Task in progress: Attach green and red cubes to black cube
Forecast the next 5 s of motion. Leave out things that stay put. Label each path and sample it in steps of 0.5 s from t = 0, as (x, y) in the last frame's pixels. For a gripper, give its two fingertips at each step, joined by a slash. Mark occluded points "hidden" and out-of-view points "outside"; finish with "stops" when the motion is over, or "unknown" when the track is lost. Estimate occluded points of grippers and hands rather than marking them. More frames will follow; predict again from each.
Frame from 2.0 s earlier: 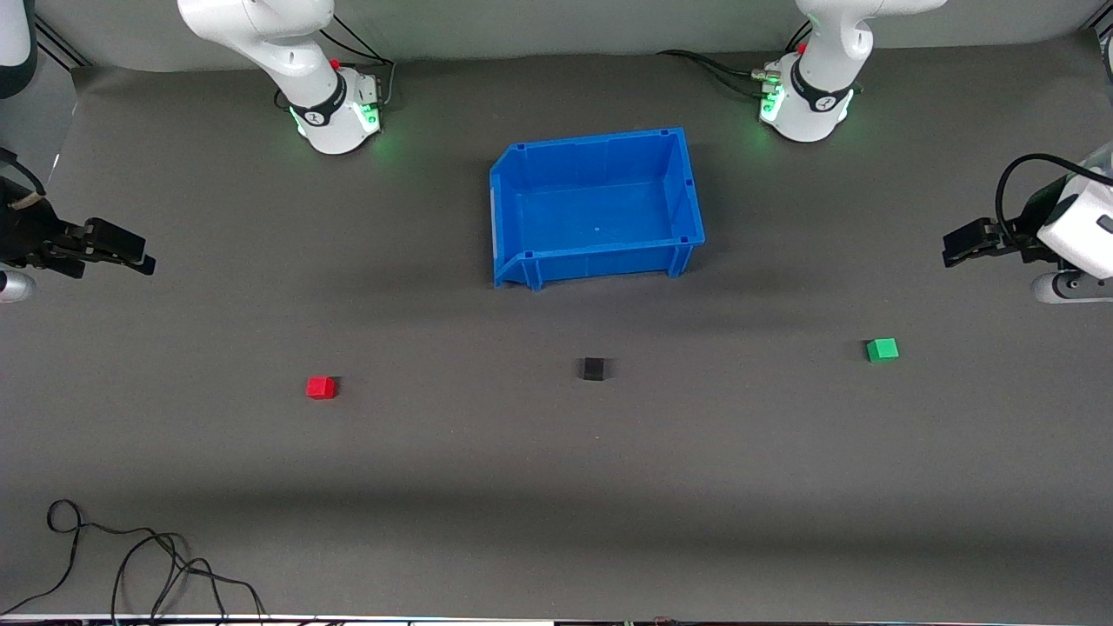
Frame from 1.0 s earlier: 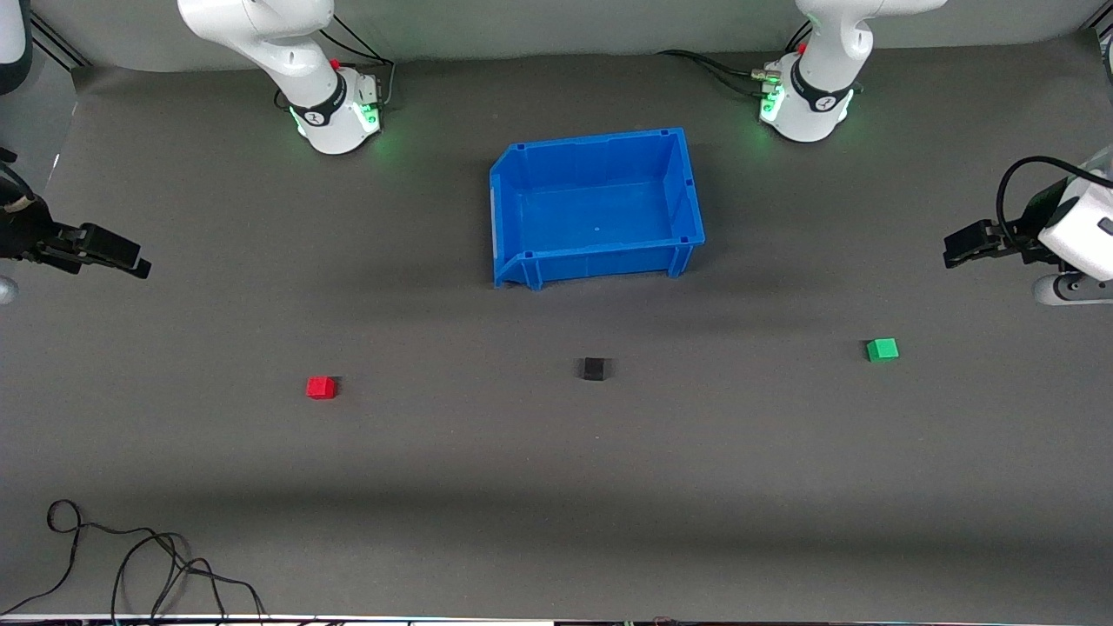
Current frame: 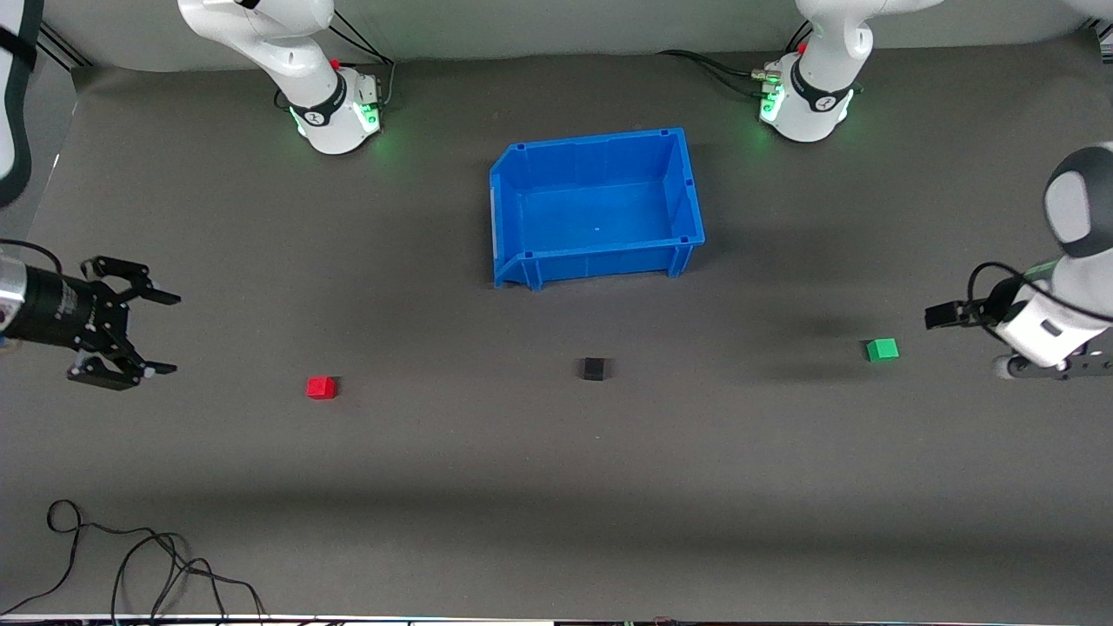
red cube: (320, 388) (320, 388) (320, 388) (320, 388) (320, 387) (320, 385) (323, 388) (347, 391) (428, 388) (498, 382) (538, 376)
green cube: (882, 349) (882, 349) (882, 349) (882, 349) (879, 349) (872, 348) (831, 349) (762, 354) (693, 370) (665, 382) (651, 385)
robot's left gripper: (931, 322)/(990, 319) (894, 348)/(945, 344) (872, 359)/(914, 354) (865, 362)/(901, 358) (867, 360)/(897, 356) (871, 358)/(890, 356) (827, 358)/(842, 349) (757, 368)/(767, 352) (695, 383)/(700, 365) (667, 398)/(669, 378) (649, 398)/(651, 379)
robot's right gripper: (176, 304)/(172, 367) (243, 352)/(236, 408) (298, 361)/(293, 408) (313, 361)/(311, 405) (315, 363)/(313, 406) (319, 377)/(318, 395) (318, 378)/(318, 396) (343, 384)/(343, 403) (427, 382)/(425, 402) (507, 375)/(504, 394) (545, 369)/(542, 388)

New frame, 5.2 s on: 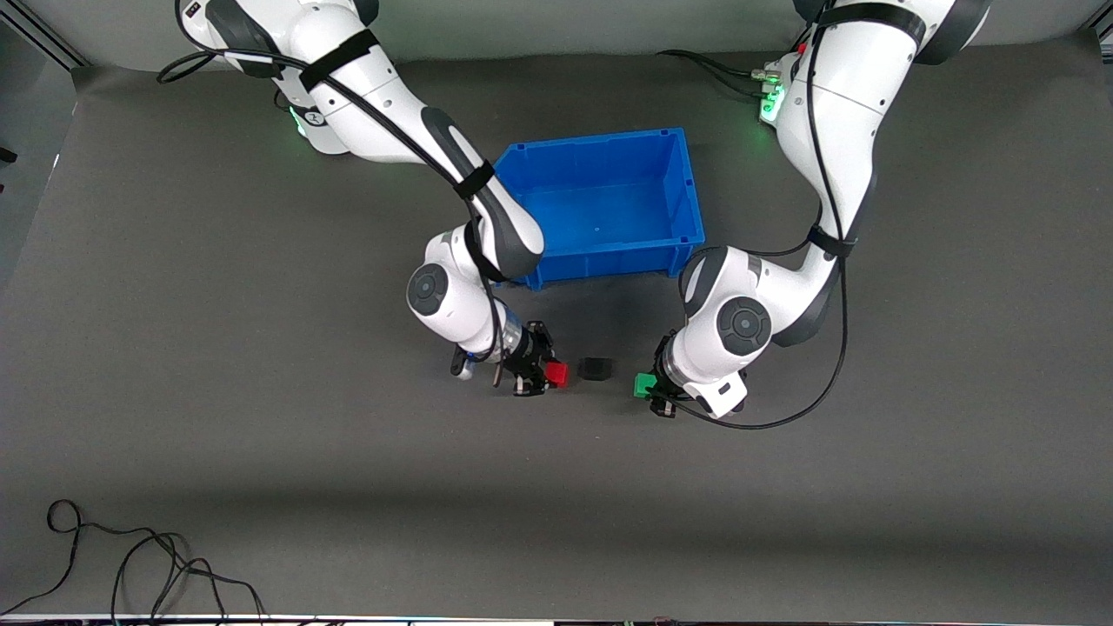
red cube: (555, 374) (565, 367) (569, 365) (573, 365) stops
green cube: (645, 386) (636, 383) (623, 375) (618, 369) stops
robot's left gripper: (649, 398)/(651, 379) (641, 398)/(641, 378) (624, 384)/(625, 365) (621, 381)/(622, 362) (621, 380)/(622, 362) (620, 383)/(622, 356) (631, 393)/(634, 347) (707, 376)/(723, 323) (787, 316)/(832, 275) (886, 262)/(948, 242) (896, 255)/(961, 249)
robot's right gripper: (555, 367)/(552, 385) (563, 360)/(560, 379) (570, 357)/(568, 375) (571, 358)/(569, 376) (577, 357)/(576, 375) (578, 356)/(576, 375) (575, 347)/(571, 389) (538, 355)/(539, 402) (459, 330)/(473, 381) (339, 279)/(369, 327) (219, 263)/(265, 295)

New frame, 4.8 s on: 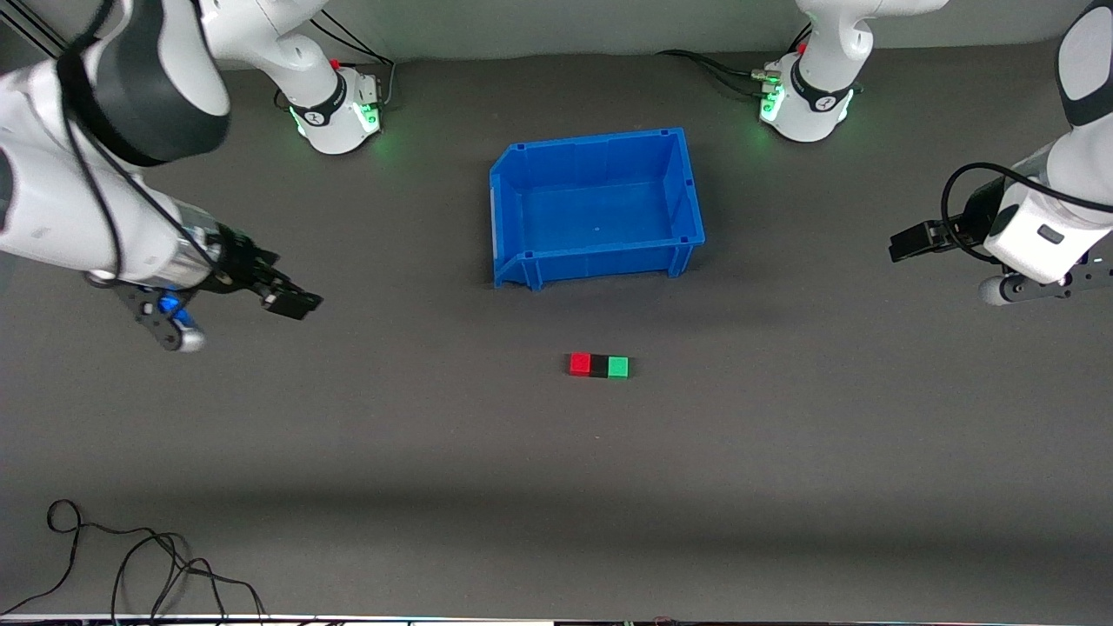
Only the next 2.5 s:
robot's left gripper: (895, 255)/(959, 243) (899, 258)/(966, 254) (903, 259)/(970, 255) (928, 259)/(997, 257) (938, 259)/(1006, 256) (937, 257)/(1005, 254)
robot's right gripper: (277, 263)/(317, 303) (153, 266)/(207, 286) (86, 271)/(148, 273) (78, 290)/(143, 289) (76, 279)/(142, 278) (82, 270)/(147, 269)

